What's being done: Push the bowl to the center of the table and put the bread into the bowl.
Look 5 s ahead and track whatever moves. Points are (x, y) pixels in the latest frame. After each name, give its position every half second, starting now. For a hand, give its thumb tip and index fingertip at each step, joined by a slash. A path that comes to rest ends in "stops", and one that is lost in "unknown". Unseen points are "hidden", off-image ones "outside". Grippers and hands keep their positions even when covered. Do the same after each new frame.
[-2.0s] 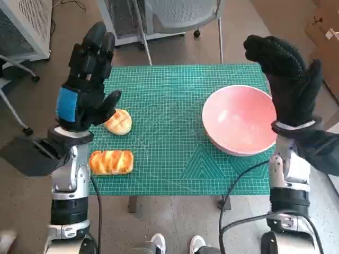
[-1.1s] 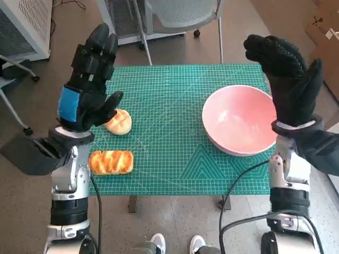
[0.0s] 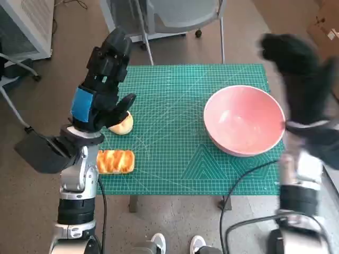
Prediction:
pink bowl: (242, 121) (242, 121) (242, 121) (242, 121) (227, 124) (212, 127) (207, 128) stops
hand on the left: (133, 96)/(128, 39) (135, 95)/(129, 40) (138, 96)/(132, 40) (137, 97)/(131, 41) (134, 100)/(127, 44) (131, 103)/(123, 48) (128, 104)/(118, 50) (125, 105)/(113, 51) (121, 106)/(108, 52) (109, 111)/(93, 51) (110, 127)/(94, 61)
hand on the right: (332, 58)/(264, 37) outside (338, 66)/(320, 61) (337, 83)/(297, 84) (308, 80)/(275, 80) (280, 76)/(253, 77) (263, 70)/(238, 71) (259, 62)/(233, 63) (278, 47)/(247, 46) (328, 32)/(268, 18) (338, 52)/(276, 26)

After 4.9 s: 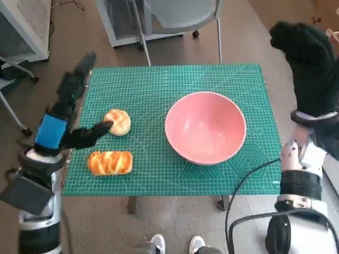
long ridged bread loaf: (111, 162) (111, 162) (111, 162) (111, 162) (111, 162) (112, 158) (116, 157) (124, 151) (153, 131) (193, 117) (214, 117)
hand on the left: (111, 124)/(92, 55) (107, 142)/(102, 84) (104, 160)/(112, 113) (104, 173)/(119, 136) (107, 178)/(118, 142) (108, 172)/(117, 140) (110, 170)/(122, 139) (114, 164)/(132, 132) (137, 142)/(163, 110) (175, 126)/(204, 97) (199, 126)/(228, 100)
hand on the right: (338, 52)/(277, 25) (338, 52)/(273, 27) (337, 53)/(269, 29) (335, 54)/(266, 31) (334, 56)/(266, 33) (335, 57)/(265, 35) (335, 58)/(266, 36) (336, 59)/(267, 37) (336, 60)/(267, 37) (336, 62)/(269, 38) (338, 66)/(274, 39)

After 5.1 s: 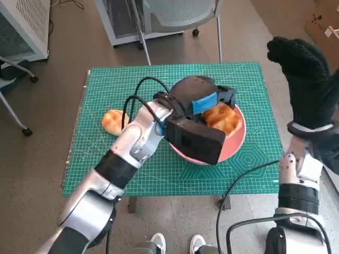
long ridged bread loaf: (219, 117) (203, 130) stops
hand on the left: (204, 126)/(233, 101) (196, 135)/(225, 101) (195, 132)/(224, 89) (155, 122)/(177, 72) (114, 112)/(130, 56) (114, 118)/(129, 69) (113, 124)/(127, 83) (117, 130)/(128, 94) (120, 136)/(130, 102) (119, 135)/(128, 106) (118, 130)/(128, 104)

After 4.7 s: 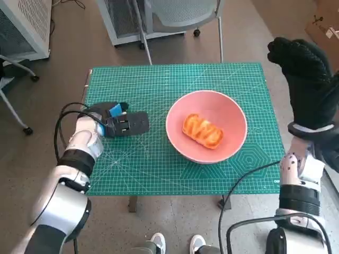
round bread bun: hidden hidden (122, 106) (143, 89) (185, 93) (210, 112) (213, 119) (211, 123) (215, 120) stops
hand on the left: (118, 133)/(127, 107) (118, 127)/(129, 102) (120, 119)/(133, 94) (139, 103)/(156, 75) (176, 106)/(200, 77) (201, 123)/(228, 99) (203, 130)/(231, 106) (201, 135)/(228, 108) (204, 133)/(227, 93) (172, 103)/(177, 57) (138, 82)/(133, 29)
hand on the right: (338, 68)/(275, 40) (338, 67)/(273, 41) (338, 67)/(270, 42) (338, 67)/(269, 42) (337, 68)/(267, 44) (336, 71)/(267, 47) (337, 74)/(270, 48) (338, 77)/(273, 48) (338, 78)/(274, 49) (338, 69)/(278, 42) (338, 59)/(278, 35)

